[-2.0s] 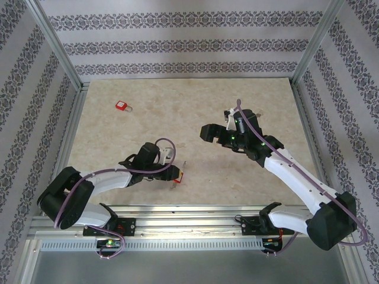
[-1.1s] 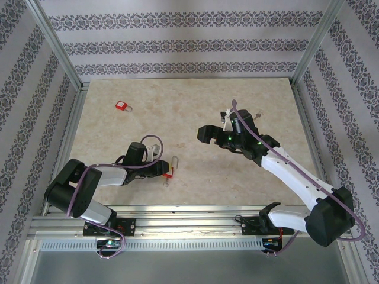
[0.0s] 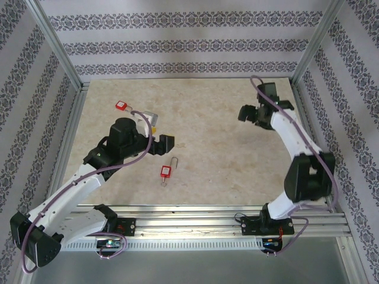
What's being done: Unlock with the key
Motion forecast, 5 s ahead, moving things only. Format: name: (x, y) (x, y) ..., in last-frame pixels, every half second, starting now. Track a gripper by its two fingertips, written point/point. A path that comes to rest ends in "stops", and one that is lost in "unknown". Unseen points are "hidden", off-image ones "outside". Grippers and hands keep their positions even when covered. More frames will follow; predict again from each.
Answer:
small key with ring: hidden hidden hidden (258, 116) (257, 117) (257, 117) (255, 121) stops
robot's left gripper: (156, 130)/(174, 138) (163, 142)/(180, 154) (157, 144)/(174, 156) (157, 145)/(174, 156) (157, 145)/(174, 157) (157, 146)/(174, 157) (159, 148)/(175, 159) (172, 148)/(186, 153) (166, 148)/(181, 154) (163, 150)/(178, 157) (162, 149)/(178, 156)
robot's right gripper: (244, 117)/(262, 123) (259, 112)/(271, 116) (260, 112)/(270, 115) (259, 112)/(267, 115) (260, 112)/(264, 114) (261, 118)/(262, 118) (259, 127)/(259, 127) (255, 118)/(260, 121) (257, 129)/(264, 133) (259, 125)/(265, 128) (260, 126)/(263, 127)

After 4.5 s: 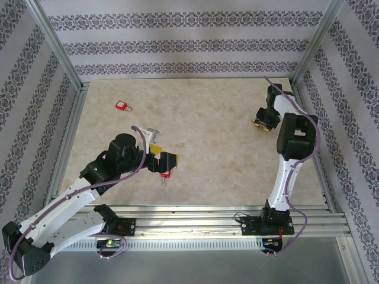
small key with ring: (256, 124) (256, 124) (258, 127) (252, 129) (232, 132) (212, 134) (203, 137) (201, 140) (198, 141) (189, 132) (183, 127)
robot's left gripper: (163, 150)/(178, 157) (162, 149)/(178, 156) (162, 150)/(177, 157) (188, 138)/(197, 133) (207, 137)/(207, 122) (206, 136)/(204, 121) (204, 137)/(203, 126) (201, 136)/(201, 132) (200, 135)/(200, 135) (186, 122)/(186, 122) (182, 117)/(182, 117)
robot's right gripper: (259, 125)/(265, 128) (260, 126)/(263, 127) (262, 127)/(262, 127) (251, 110)/(251, 110) (216, 120)/(216, 120) (208, 127)/(208, 127) (205, 132)/(205, 132) (201, 136)/(201, 136) (201, 140)/(201, 140) (194, 132)/(202, 134) (182, 123)/(186, 125)

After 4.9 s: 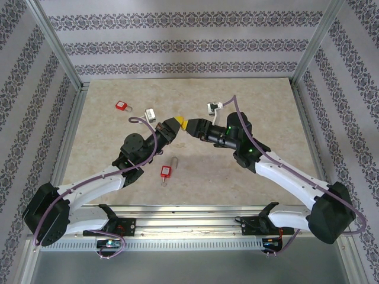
small key with ring: (183, 127) (183, 128) (182, 128) (182, 132) (181, 137) (180, 138) (179, 137) (178, 136) (177, 136) (177, 136) (180, 138)
robot's left gripper: (182, 118)/(182, 118) (181, 117)/(181, 117) (180, 117)/(180, 117) (169, 129)/(172, 123) (174, 135)/(177, 130) (178, 128)/(178, 128) (176, 128)/(176, 128) (173, 125)/(173, 125) (173, 125)/(173, 125) (171, 125)/(171, 124) (145, 138)/(152, 127)
robot's right gripper: (183, 124)/(187, 126) (182, 123)/(184, 125) (182, 125)/(182, 125) (183, 131)/(183, 131) (183, 136)/(183, 136) (182, 136)/(182, 136) (179, 134)/(182, 136) (175, 133)/(177, 134) (175, 134)/(176, 134) (175, 133)/(175, 133) (181, 137)/(181, 137)

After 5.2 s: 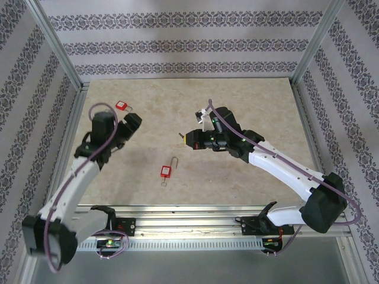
red padlock: (123, 106) (123, 106) (123, 106) (123, 106) (124, 112) (124, 122) (141, 123) (168, 123) (181, 140) (183, 149) (182, 149)
small key with ring: (182, 138) (184, 141) (177, 147) (172, 150) (172, 151) (174, 152) (188, 146) (200, 141) (196, 145) (193, 148) (191, 151)
robot's left gripper: (128, 133)/(139, 120) (115, 113)/(128, 103) (116, 117)/(127, 108) (115, 112)/(126, 103) (115, 110)/(124, 104) (117, 118)/(123, 116) (138, 116)/(144, 117) (169, 121)/(173, 128) (180, 138)/(180, 146) (182, 144)/(182, 152) (181, 144)/(181, 152)
robot's right gripper: (185, 140)/(185, 140) (186, 142)/(186, 142) (181, 147)/(181, 147) (174, 153)/(174, 153) (173, 153)/(173, 153) (175, 155)/(175, 155) (195, 146)/(195, 146) (205, 143)/(205, 143) (201, 146)/(201, 146) (197, 150)/(197, 150) (194, 155)/(194, 155)

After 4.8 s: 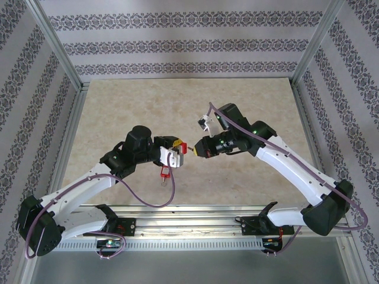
red padlock: (182, 149) (182, 149) (182, 150) (182, 151) (180, 154) (179, 157) (181, 158) (183, 158) (184, 159) (184, 164) (186, 162)
small key with ring: (192, 150) (190, 153) (190, 153) (189, 154) (189, 157) (189, 159) (191, 160) (193, 160) (194, 161) (194, 167) (194, 163)
robot's left gripper: (181, 144)/(181, 152) (181, 144)/(181, 152) (181, 145)/(181, 153) (182, 146)/(181, 154) (180, 150)/(179, 158) (179, 154)/(178, 162) (180, 154)/(180, 161) (184, 156)/(184, 164) (184, 156)/(184, 164) (184, 165)/(184, 173) (188, 161)/(188, 170)
robot's right gripper: (195, 152)/(195, 152) (193, 155)/(193, 155) (192, 156)/(192, 156) (191, 156)/(191, 156) (189, 158)/(189, 158) (190, 160)/(190, 160) (190, 160)/(190, 160) (194, 160)/(194, 160) (194, 160)/(194, 160) (193, 169)/(193, 169) (191, 165)/(192, 165)

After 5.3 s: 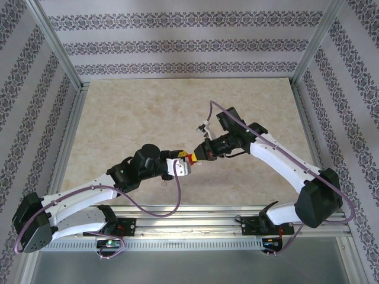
red padlock: (188, 159) (190, 153) (192, 146) (193, 146) (190, 153) (188, 160) (187, 160) (187, 160) (187, 160) (189, 157) (194, 150)
small key with ring: (195, 159) (197, 153) (200, 147) (200, 147) (198, 154) (195, 162) (194, 162) (194, 162) (194, 162) (195, 158) (201, 151)
robot's left gripper: (188, 157)/(189, 165) (187, 138)/(189, 145) (186, 131)/(188, 137) (193, 142)/(195, 150) (188, 154)/(188, 162) (187, 156)/(188, 165) (187, 156)/(187, 164) (187, 156)/(187, 165) (187, 157)/(187, 165) (188, 150)/(188, 159) (196, 143)/(196, 151)
robot's right gripper: (192, 159)/(192, 159) (191, 138)/(191, 138) (191, 131)/(192, 131) (197, 133)/(202, 141) (201, 136)/(209, 140) (192, 149)/(201, 149) (189, 159)/(198, 155) (191, 161)/(197, 158) (191, 164)/(196, 160) (194, 155)/(196, 155) (200, 139)/(204, 141)

